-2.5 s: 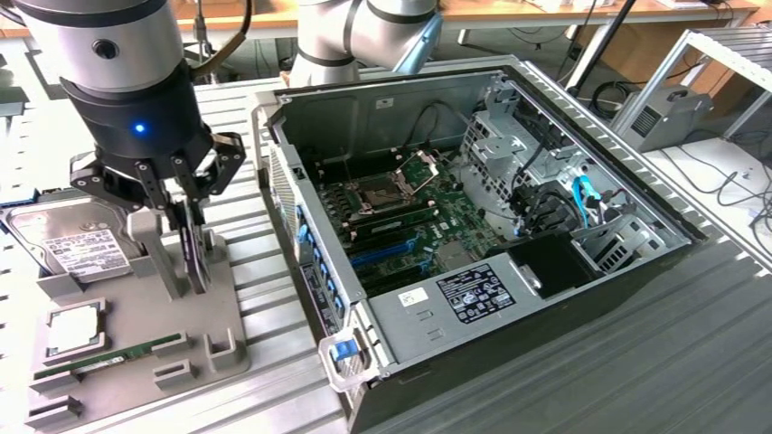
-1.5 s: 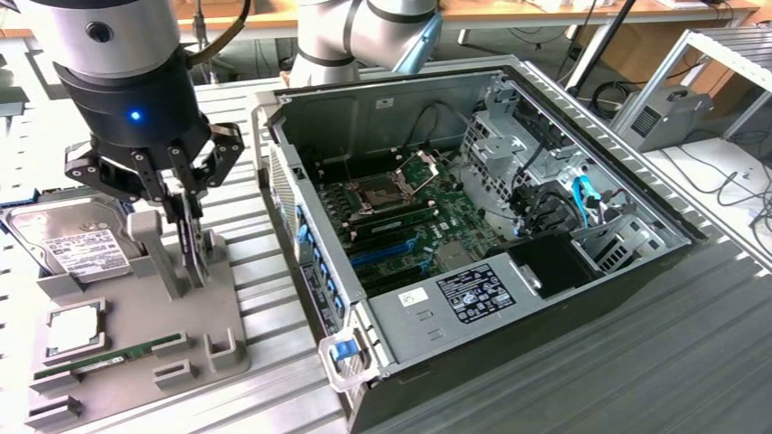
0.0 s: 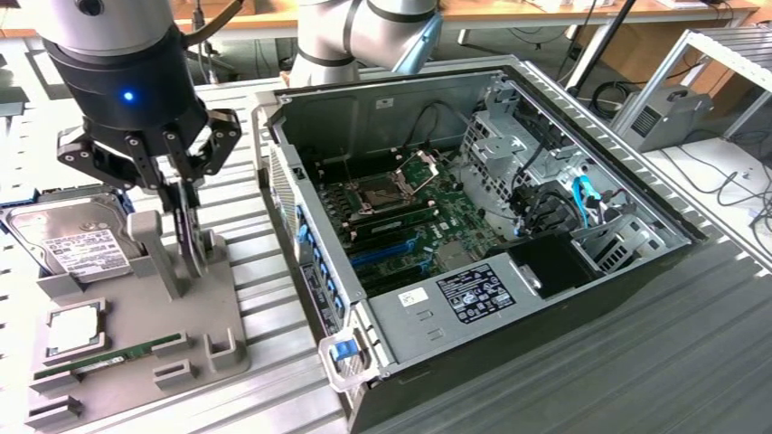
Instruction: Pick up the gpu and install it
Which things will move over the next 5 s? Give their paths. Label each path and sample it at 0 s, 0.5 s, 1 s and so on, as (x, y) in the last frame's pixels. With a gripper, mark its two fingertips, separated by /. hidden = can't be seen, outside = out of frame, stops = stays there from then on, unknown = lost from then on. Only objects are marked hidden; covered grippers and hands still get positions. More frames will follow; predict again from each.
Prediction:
black graphics card: (187, 222) (186, 218) (185, 214) (183, 210) (183, 206) stops
gripper: (192, 202)/(174, 206) (191, 198)/(172, 202) (190, 194)/(171, 198) (188, 190)/(170, 194) (187, 187)/(169, 191) (187, 185)/(168, 188) (186, 181)/(167, 185) (185, 181)/(167, 184) (187, 186)/(168, 190) stops

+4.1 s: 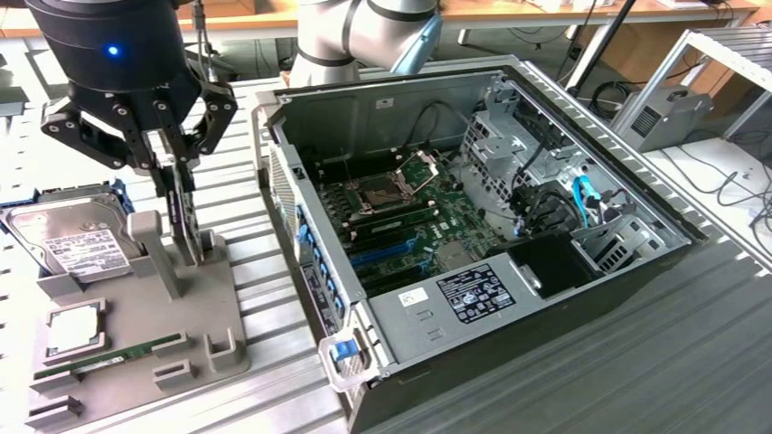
black graphics card: (181, 204) (181, 203) (181, 203) (180, 200) (178, 196) (177, 191) (176, 188) (175, 184) (174, 180) (173, 177) (172, 173)
gripper: (187, 188)/(168, 191) (187, 187)/(168, 191) (187, 186)/(168, 190) (186, 183)/(167, 187) (185, 179)/(165, 182) (184, 175)/(164, 179) (183, 172)/(163, 175) (182, 169)/(162, 172) (181, 165)/(161, 168) stops

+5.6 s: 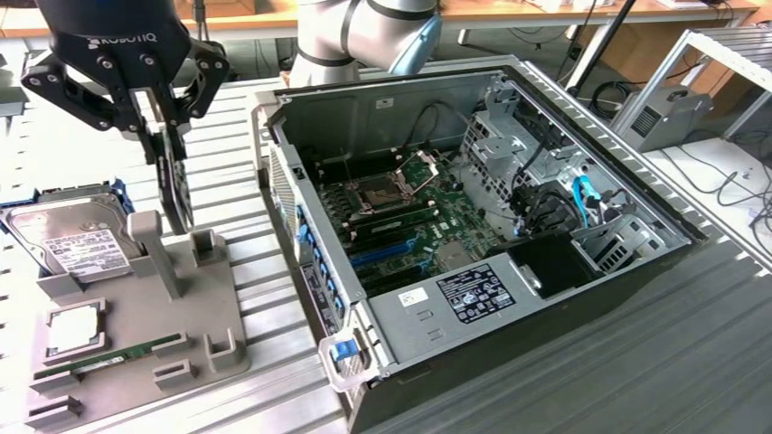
black graphics card: (170, 168) (169, 164) (168, 161) (167, 157) (166, 153) (164, 148) (163, 144) (162, 139) (161, 135) (160, 131) (158, 125)
gripper: (178, 155)/(158, 158) (177, 152)/(157, 155) (176, 148)/(156, 151) (175, 145)/(155, 148) (174, 141)/(154, 145) (173, 136)/(152, 139) (172, 133)/(151, 136) (170, 128)/(150, 131) (169, 124)/(148, 127) (168, 120)/(147, 123) (167, 116)/(146, 119)

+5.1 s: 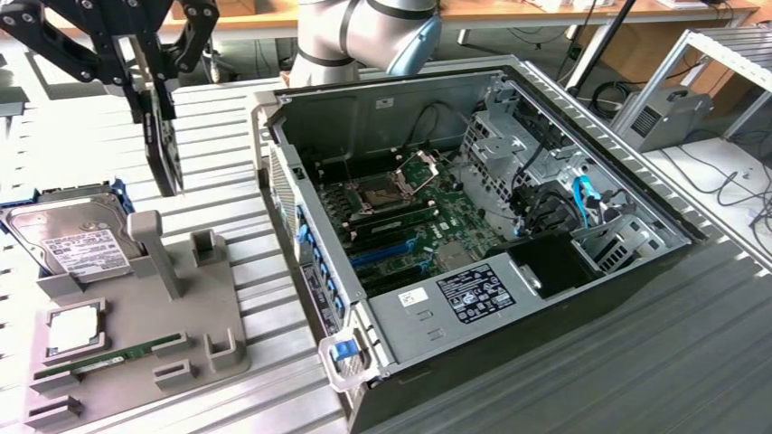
black graphics card: (158, 124) (157, 119) (155, 115) (154, 110) (153, 105) (151, 101) (150, 96) (149, 91) (148, 86) (147, 82) (145, 76)
gripper: (167, 115)/(146, 118) (165, 111)/(144, 114) (164, 107)/(143, 110) (163, 103)/(141, 105) (162, 99)/(140, 101) (161, 95)/(139, 97) (159, 90)/(138, 93) (158, 87)/(136, 89) (157, 83)/(135, 85) (156, 79)/(134, 81) (155, 75)/(133, 77)

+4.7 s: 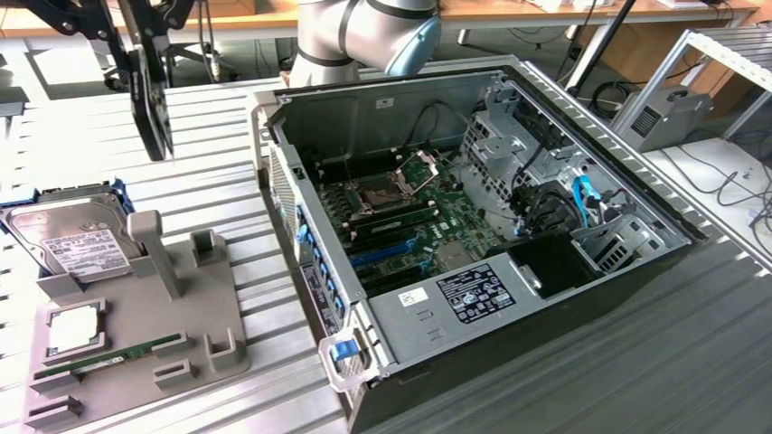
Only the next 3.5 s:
black graphics card: (146, 80) (145, 74) (144, 70) (142, 65) (141, 59) (140, 55) (138, 48) (136, 41)
gripper: (156, 77)/(133, 79) (154, 72)/(132, 75) (153, 68)/(131, 71) (152, 65)/(130, 67) (151, 60)/(128, 62) (150, 56)/(127, 58) (149, 52)/(126, 54) (146, 44)/(123, 46)

